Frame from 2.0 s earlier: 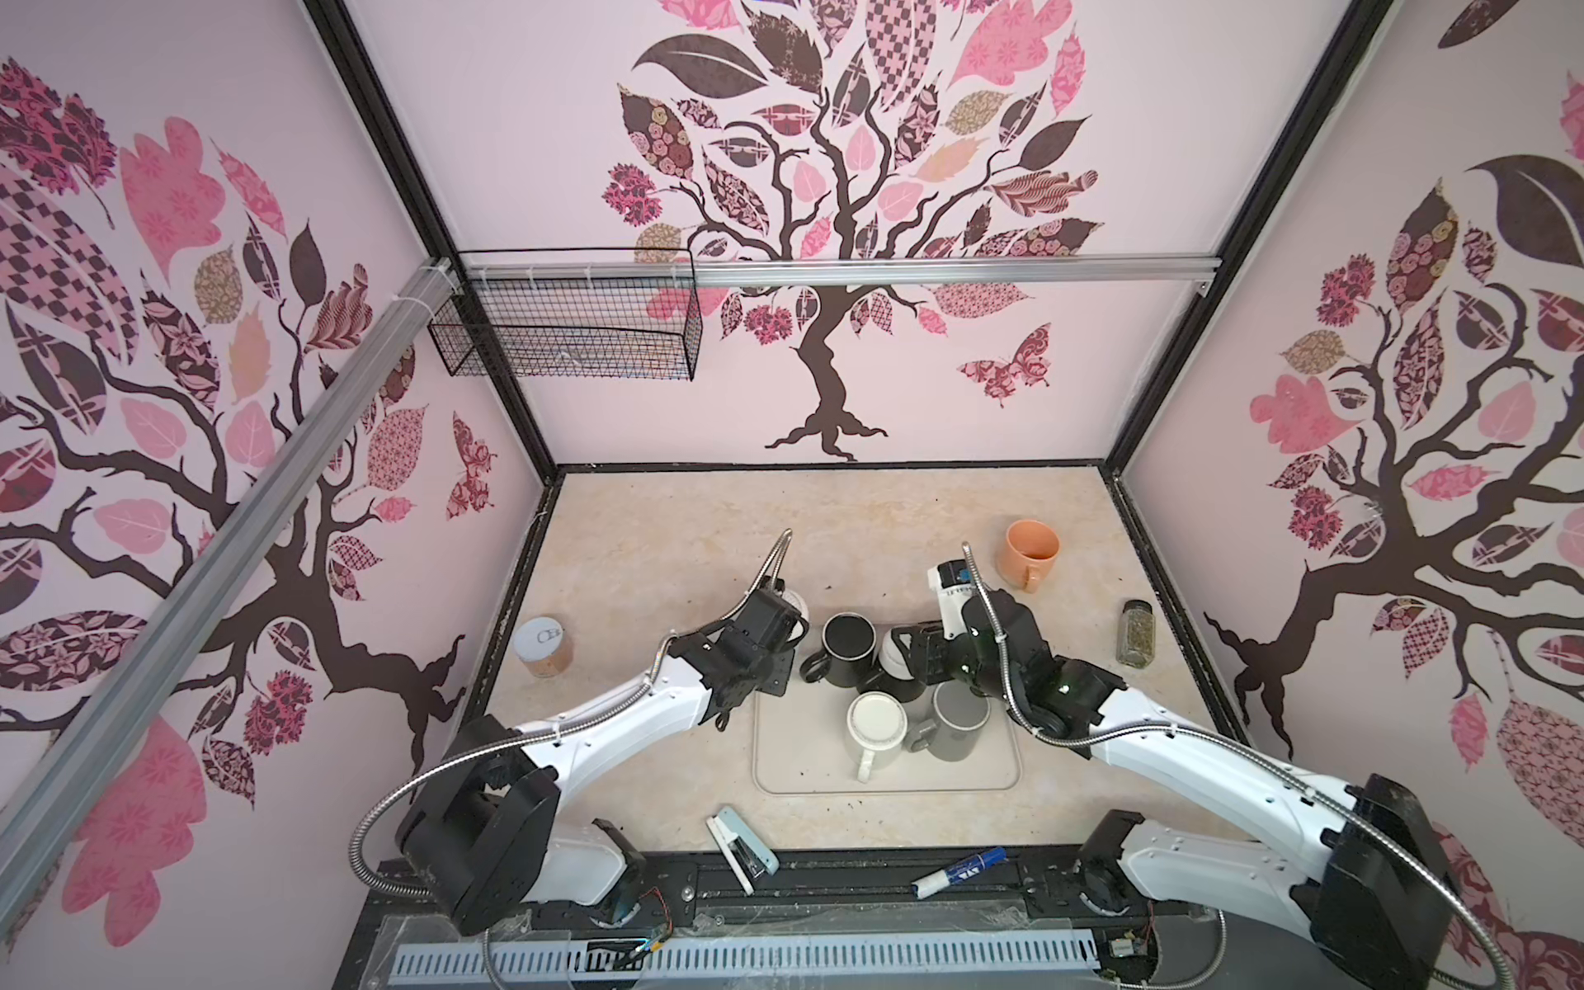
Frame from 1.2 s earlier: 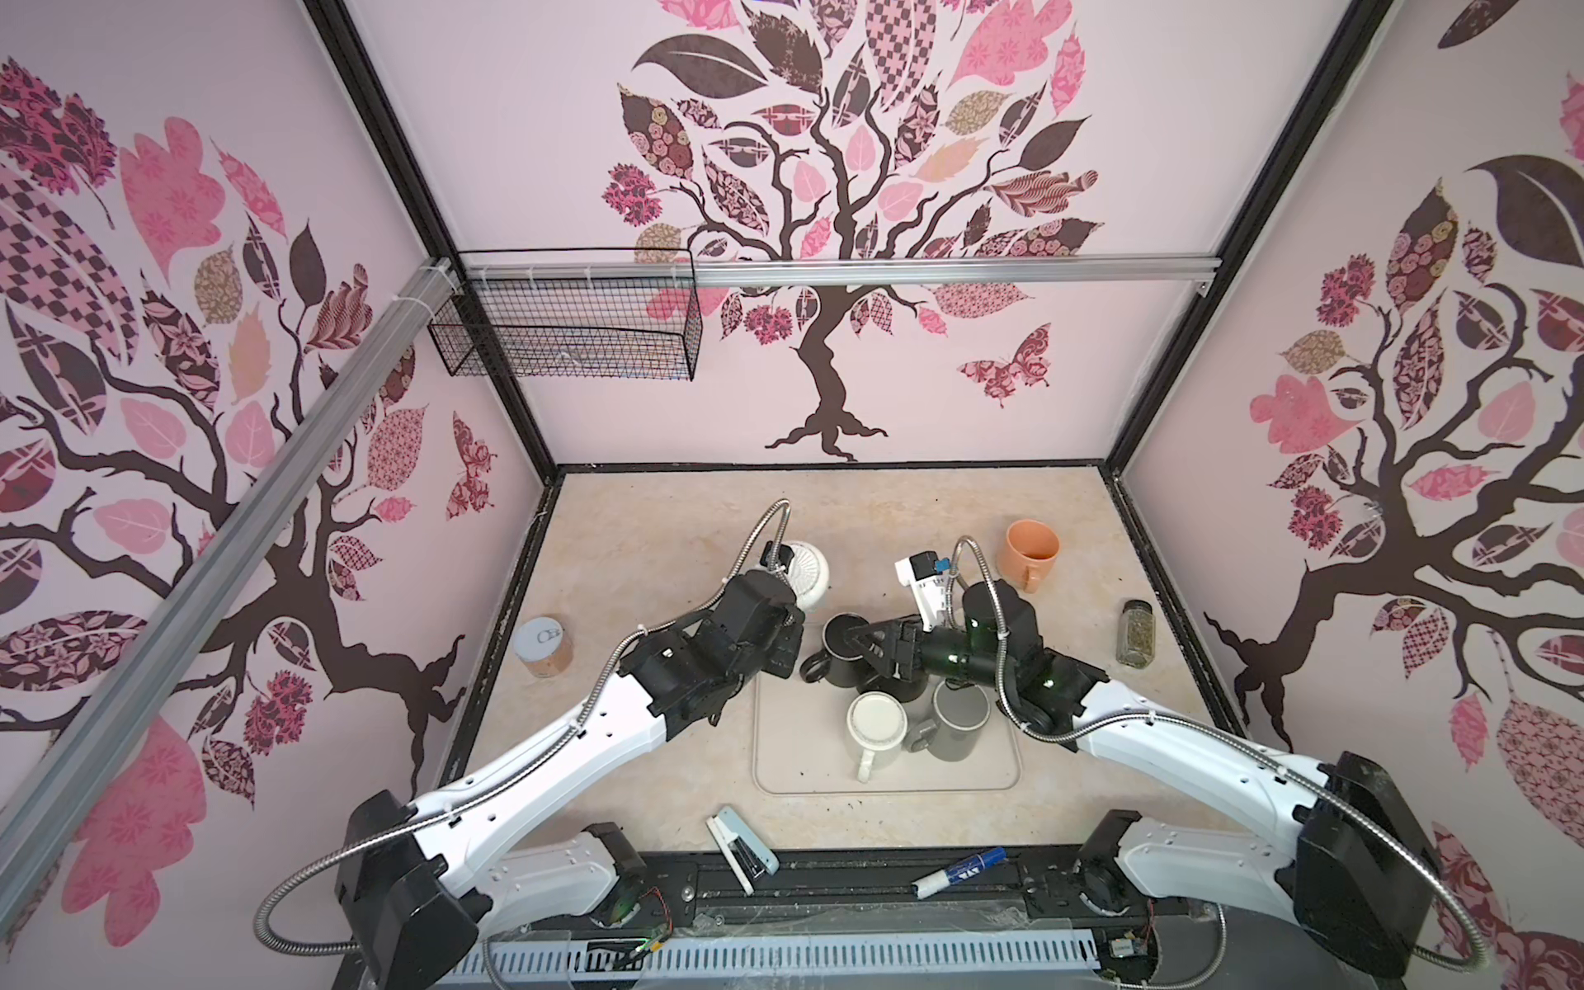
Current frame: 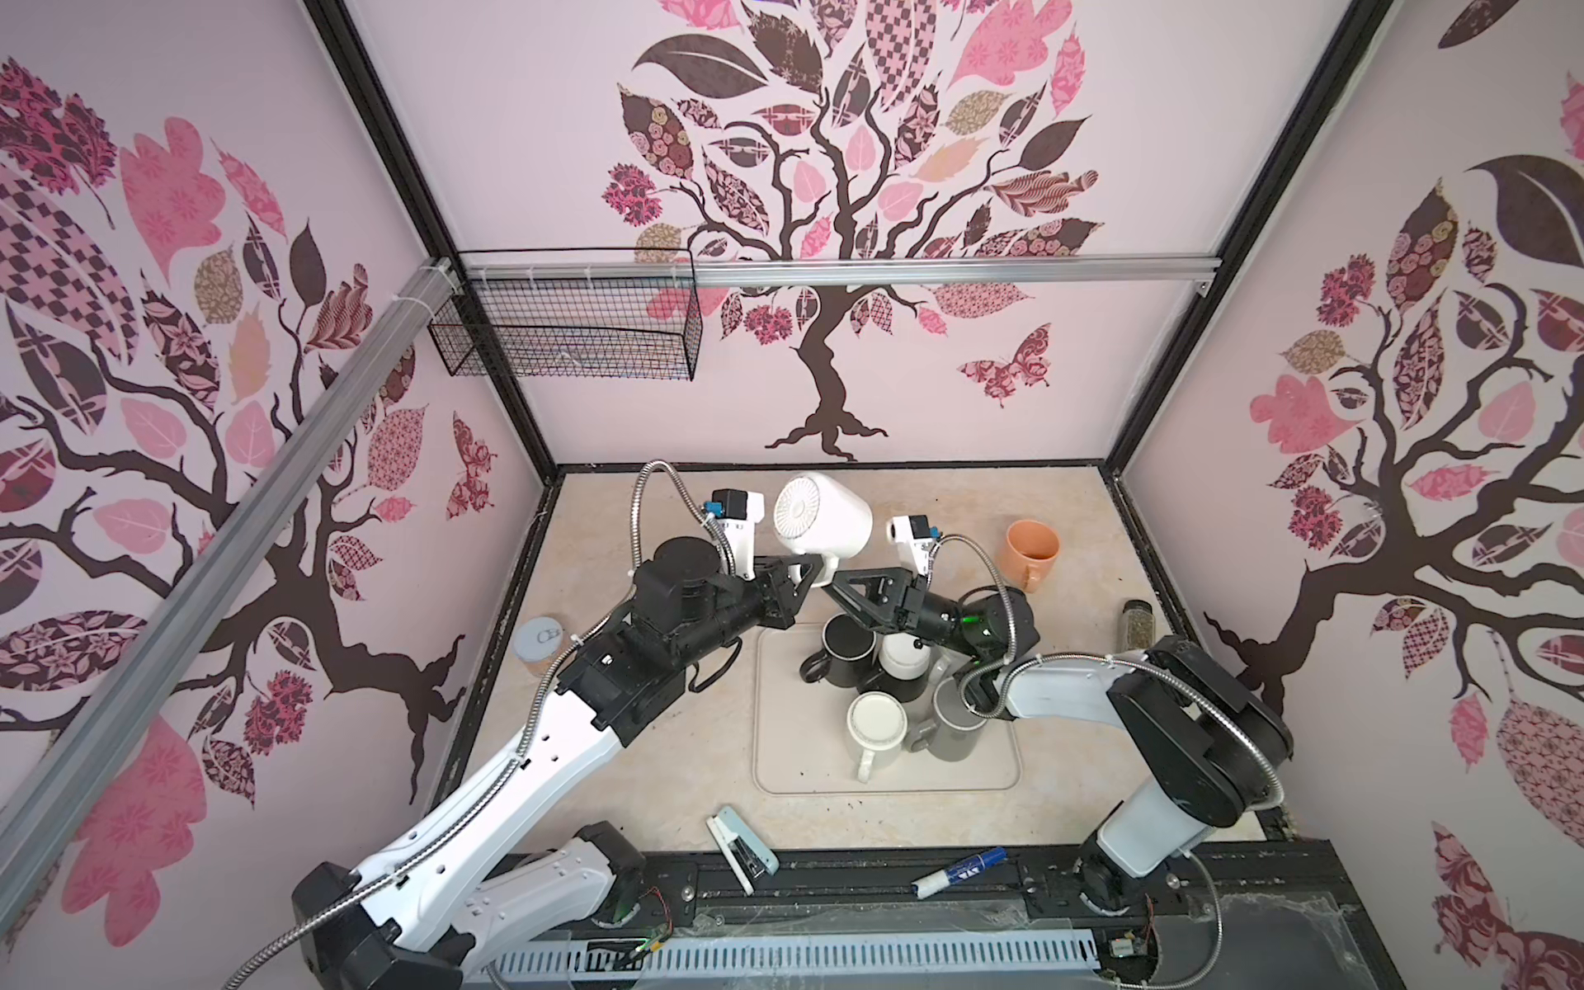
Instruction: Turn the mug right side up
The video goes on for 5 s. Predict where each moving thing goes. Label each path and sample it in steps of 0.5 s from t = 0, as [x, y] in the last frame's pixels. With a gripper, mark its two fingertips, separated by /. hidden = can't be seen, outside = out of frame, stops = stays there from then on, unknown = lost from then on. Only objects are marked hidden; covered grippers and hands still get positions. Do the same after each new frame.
plain white mug: [822, 517] [827, 517] [812, 512] [812, 514] [812, 516] [812, 517] [809, 520] [859, 515] [926, 485] [939, 506] [952, 527]
left gripper: [812, 562]/[819, 569] [814, 564]/[822, 572] [829, 559]/[837, 567] [832, 563]/[838, 570] [834, 566]/[840, 573] [837, 569]/[841, 577] [789, 574]/[792, 589] [775, 599]/[780, 609] [782, 604]/[787, 616] stops
right gripper: [829, 572]/[827, 589] [837, 557]/[832, 574] [841, 537]/[834, 552] [840, 540]/[833, 554] [838, 544]/[832, 555] [837, 547]/[832, 557] [837, 547]/[832, 554] [876, 535]/[871, 542] [936, 512]/[928, 517] [947, 534]/[939, 538] [958, 556]/[949, 559]

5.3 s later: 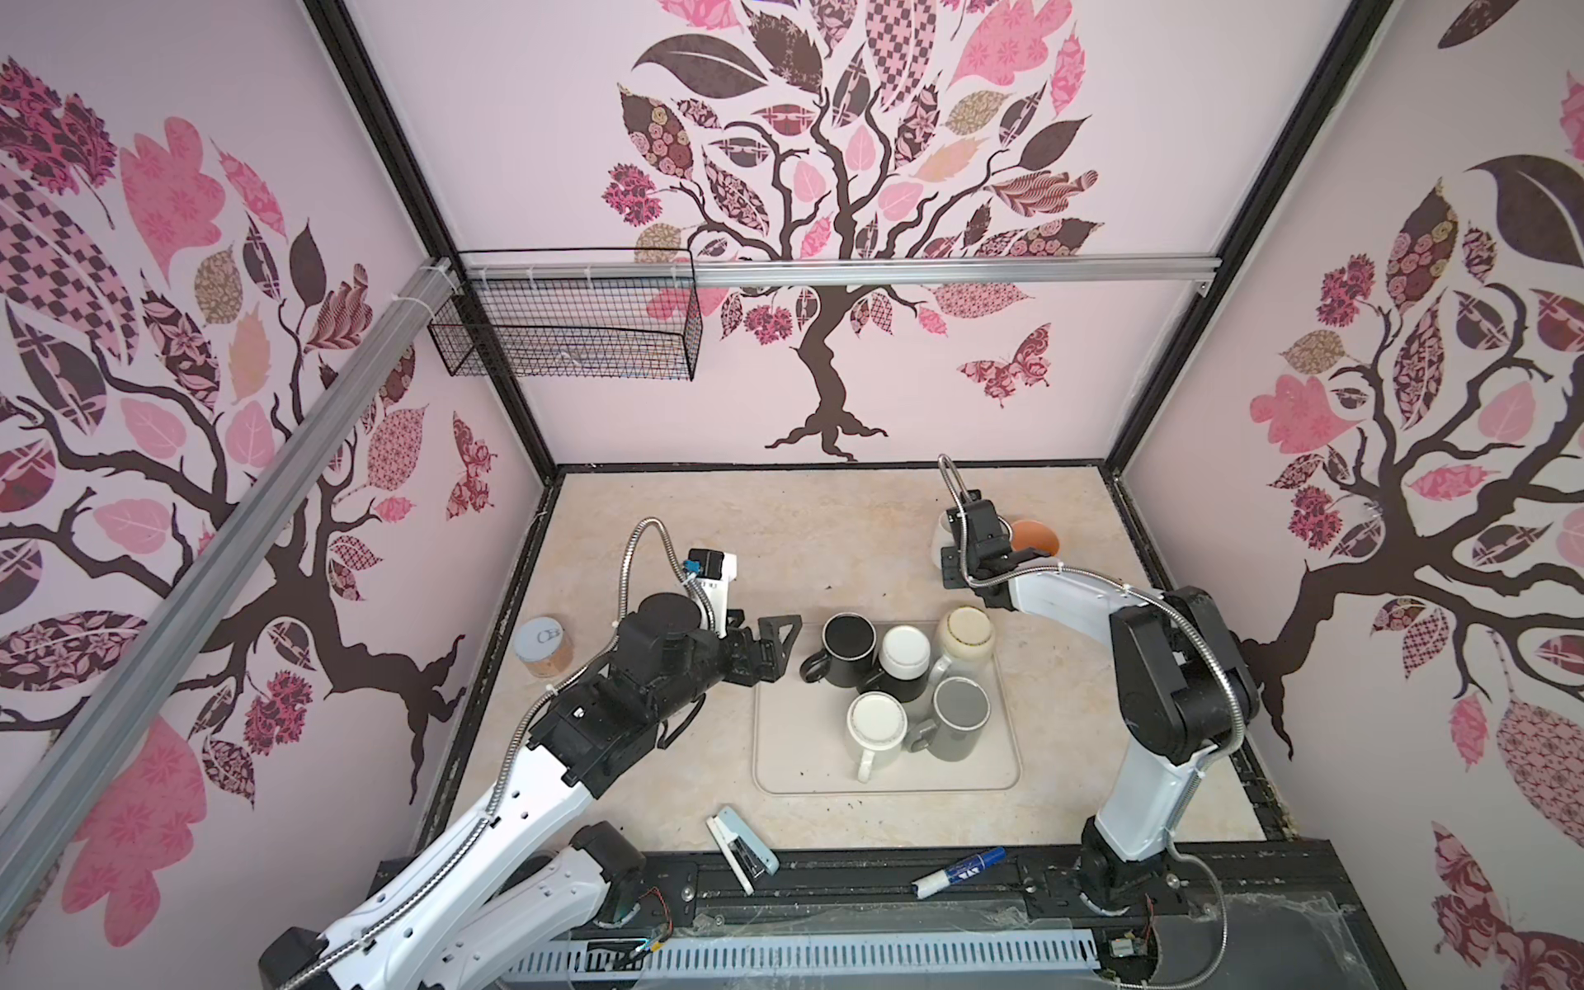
left gripper: [795, 614]/[799, 626] [795, 617]/[799, 630] [795, 619]/[799, 634] [795, 621]/[799, 634] [797, 625]/[801, 642] [808, 637]/[814, 662] [811, 649]/[822, 676] [812, 661]/[826, 681] stops
right gripper: [965, 569]/[955, 572] [971, 575]/[959, 577] [978, 576]/[963, 579] [987, 544]/[968, 554] [930, 586]/[918, 602] stops

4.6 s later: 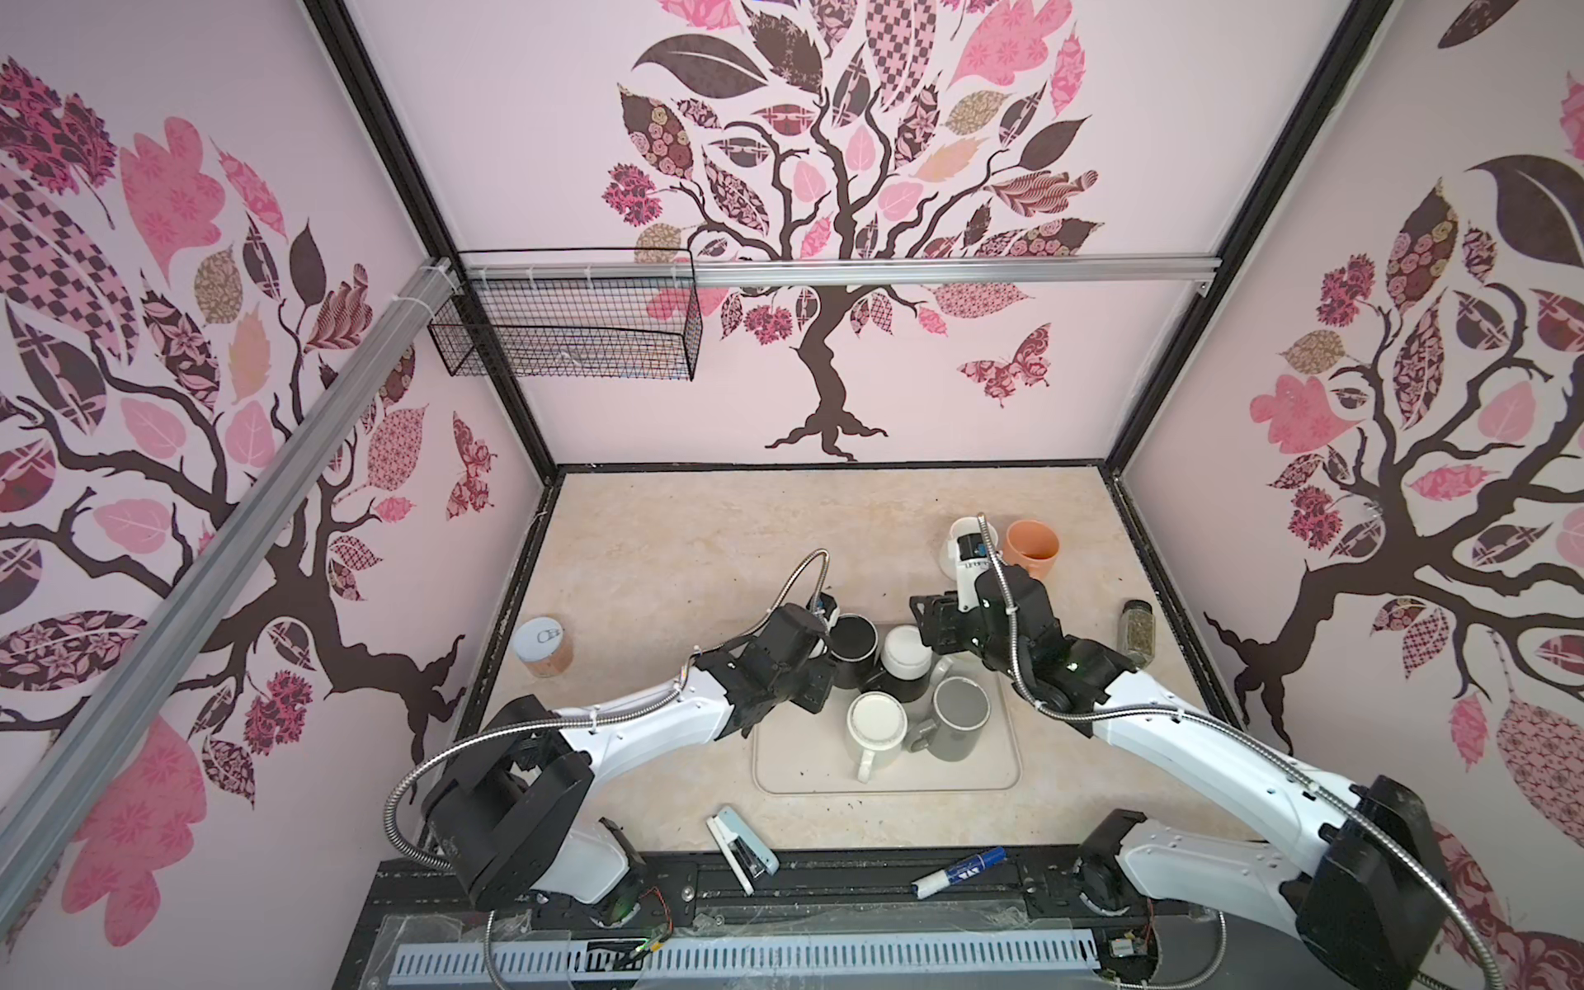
black mug: [849, 651] [851, 651] [851, 649] [848, 644] [841, 635] [811, 595] [802, 554] [826, 536] [837, 531] [847, 526] [847, 521]
left gripper: [814, 666]/[829, 681] [822, 668]/[832, 678] [823, 668]/[832, 676] [824, 665]/[832, 673] [818, 659]/[827, 666] [796, 626]/[805, 634] [794, 590]/[800, 598] [818, 571]/[823, 579] [827, 568]/[832, 575] stops
right gripper: [918, 594]/[908, 611] [923, 594]/[913, 611] [923, 594]/[915, 611] [922, 594]/[913, 611] [913, 598]/[905, 616] [895, 607]/[890, 623] [877, 611]/[874, 625] [867, 605]/[865, 617] [860, 584]/[856, 595] [853, 563]/[848, 574] [850, 558]/[845, 566]

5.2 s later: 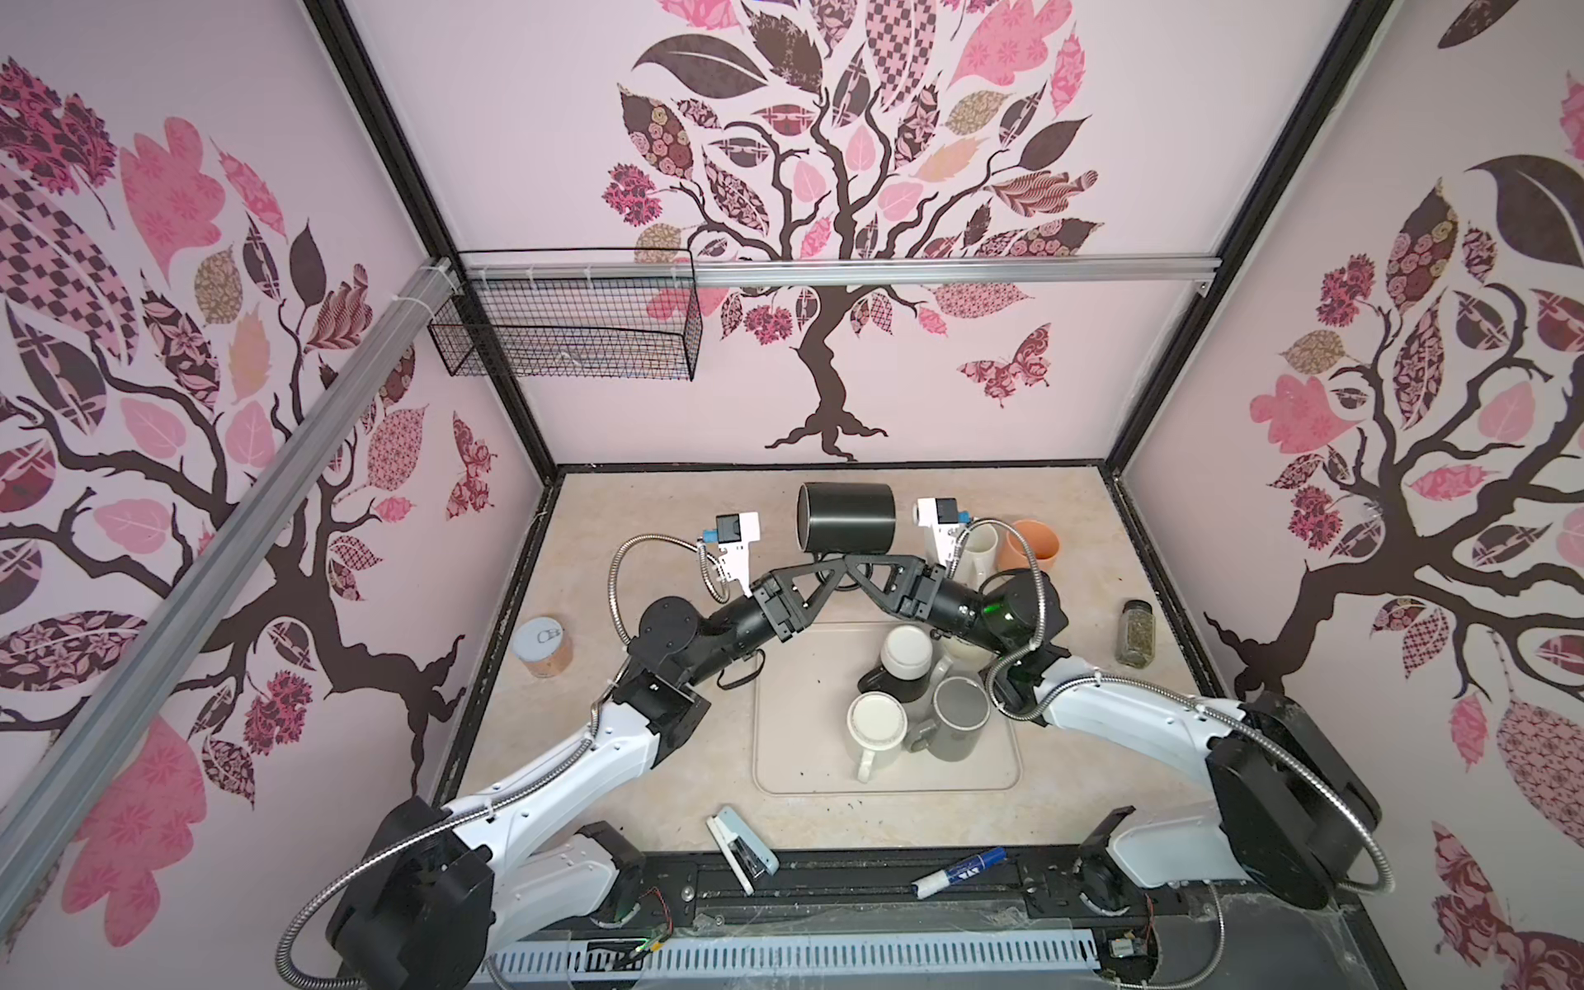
black mug: [846, 520] [859, 515] [902, 510] [919, 528] [920, 540] stops
left gripper: [837, 562]/[841, 572] [780, 584]/[785, 599] [776, 612]/[787, 631] [786, 617]/[797, 637] [797, 626]/[809, 646] [797, 626]/[809, 646] [798, 627]/[810, 646] [801, 628]/[814, 648] [799, 630]/[812, 650] [796, 632]/[809, 652] [803, 653]/[818, 671]
right gripper: [849, 557]/[844, 564] [864, 547]/[859, 554] [908, 540]/[900, 546] [924, 560]/[914, 563] [926, 572]/[916, 574] [928, 579]/[918, 582] [929, 580]/[917, 582] [932, 581]/[914, 584] [936, 583]/[917, 588] [940, 585]/[921, 593] [943, 595]/[925, 606]

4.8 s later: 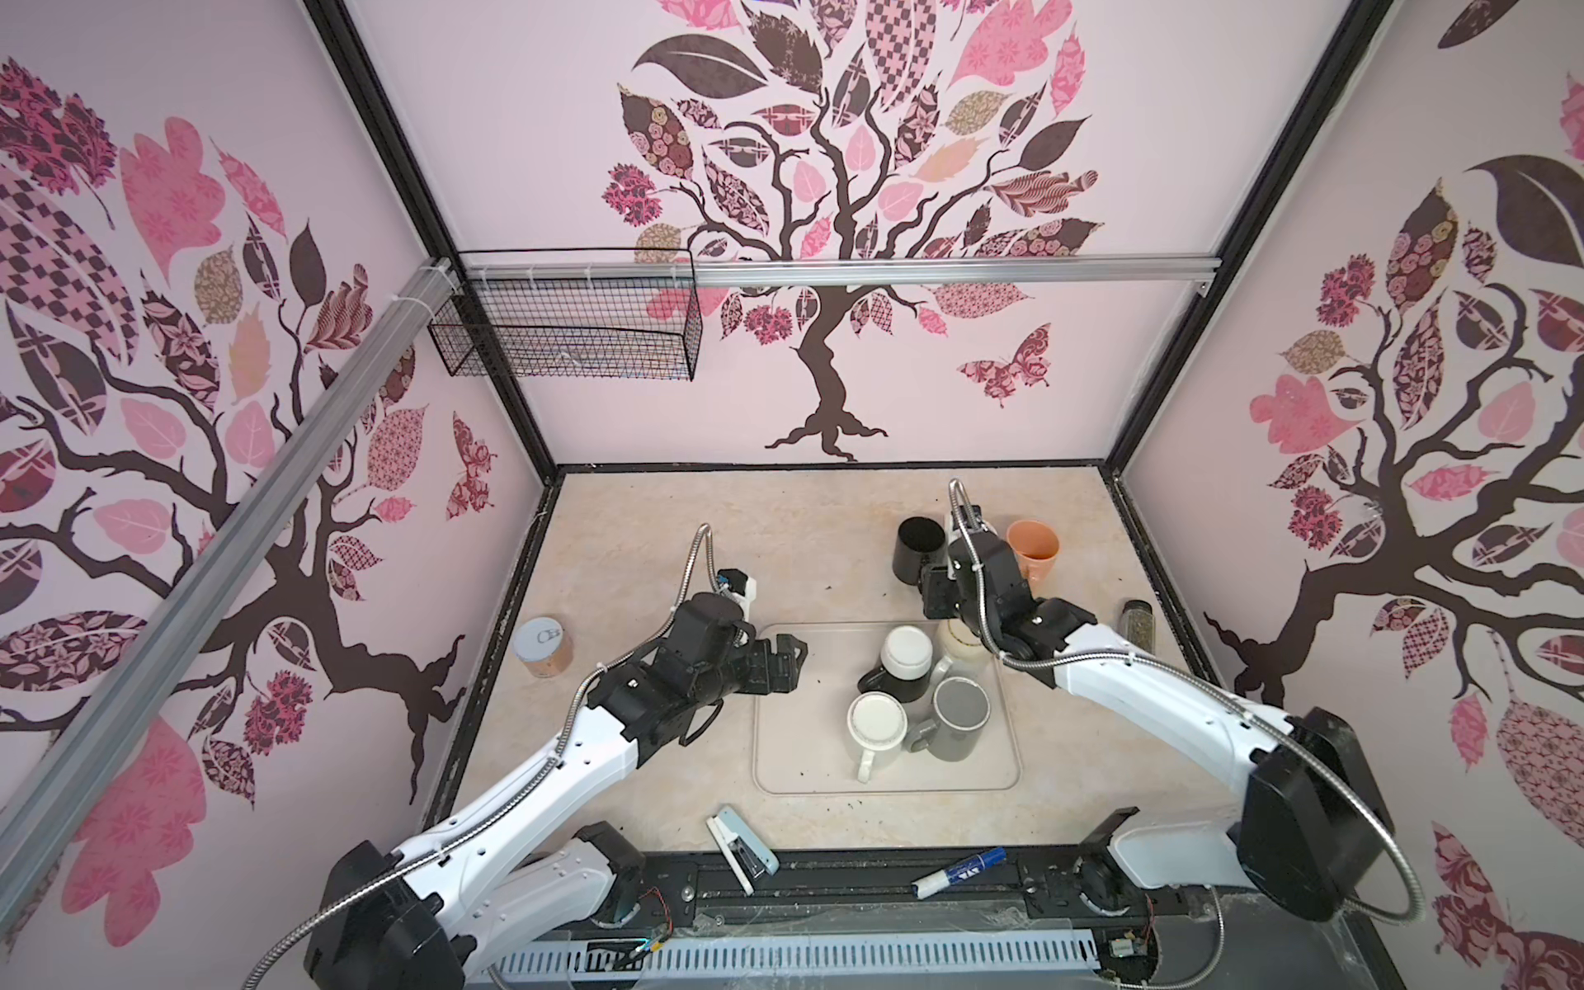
left gripper: [795, 634]/[807, 653] [815, 682]/[835, 698] [836, 731]/[864, 743] [850, 761]/[881, 771] [851, 762]/[880, 772] [851, 762]/[878, 772] [854, 762]/[875, 771] [859, 764]/[872, 768] [861, 765]/[871, 767] [861, 764]/[871, 767] [856, 752]/[866, 755]
right gripper: [943, 587]/[923, 596] [943, 607]/[927, 620] [943, 627]/[931, 644] [943, 639]/[933, 658] stops

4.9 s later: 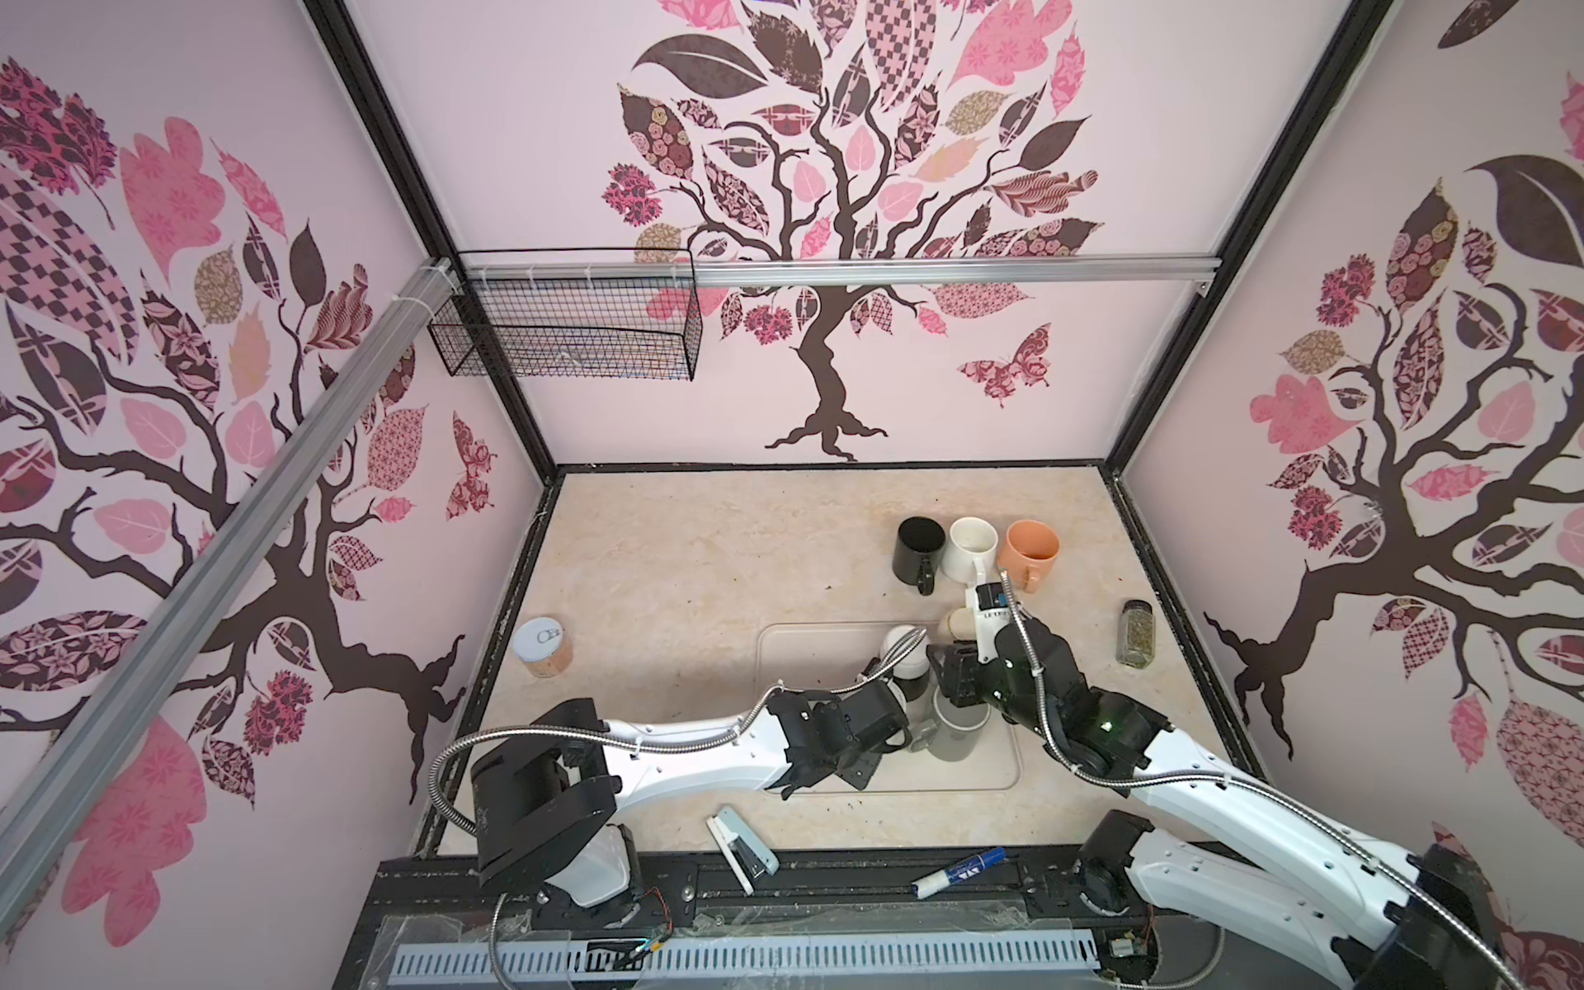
white mug with red interior: [876, 725] [846, 673] [811, 613] [812, 579] [835, 558] [846, 548] [848, 546] [843, 542] [847, 533] [881, 518] [880, 530]
left gripper: [861, 762]/[871, 765] [837, 713]/[846, 718] [805, 651]/[813, 658] [807, 614]/[813, 622] [829, 594]/[834, 602] [840, 585]/[845, 593] [843, 583]/[849, 593] [843, 585]/[851, 600] [799, 621]/[809, 636] [780, 649]/[790, 666] [783, 653]/[794, 671]
right gripper: [943, 643]/[933, 663] [913, 648]/[906, 666] [878, 645]/[872, 662] [852, 635]/[848, 650] [844, 612]/[841, 627] [847, 592]/[845, 607] [851, 581]/[848, 594] [848, 579]/[845, 587] [849, 565]/[844, 573] [886, 548]/[879, 555] [886, 562]/[877, 567]

